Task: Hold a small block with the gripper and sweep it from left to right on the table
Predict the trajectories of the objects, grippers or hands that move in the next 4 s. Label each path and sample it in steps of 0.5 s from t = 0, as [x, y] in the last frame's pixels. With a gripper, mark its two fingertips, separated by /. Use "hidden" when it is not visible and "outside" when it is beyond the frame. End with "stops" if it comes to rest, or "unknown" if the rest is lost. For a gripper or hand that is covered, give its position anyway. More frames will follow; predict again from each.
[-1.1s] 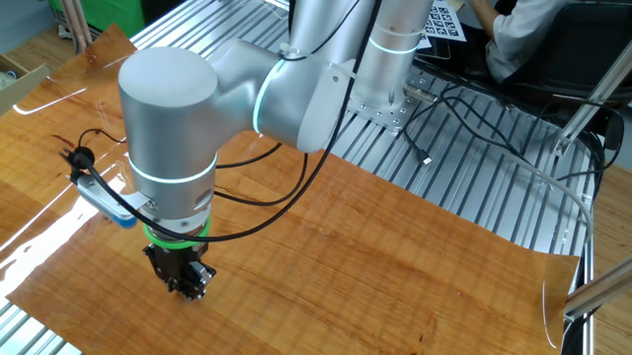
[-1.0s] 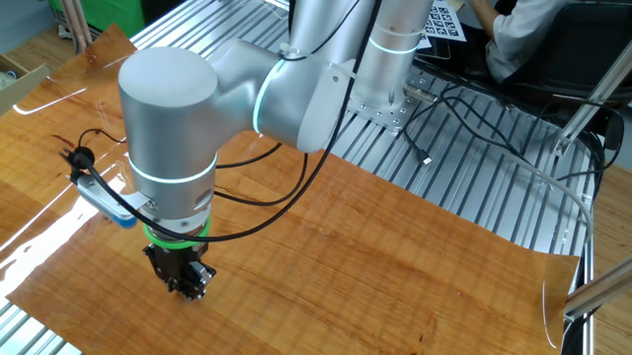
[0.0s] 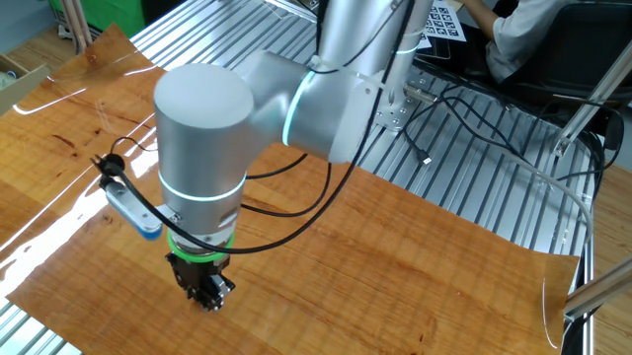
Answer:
small wooden block: [206, 303] [212, 305] [222, 308] [225, 307] [230, 304] [241, 294] [247, 279] [243, 272] [238, 265]
gripper: [204, 308]/[194, 298] [212, 310]/[202, 300] [219, 312]/[209, 301] [224, 310]/[214, 299] [227, 308]/[217, 298] [239, 296]/[228, 287] [250, 279]/[233, 267] [240, 258]/[216, 239] [222, 247]/[199, 225]

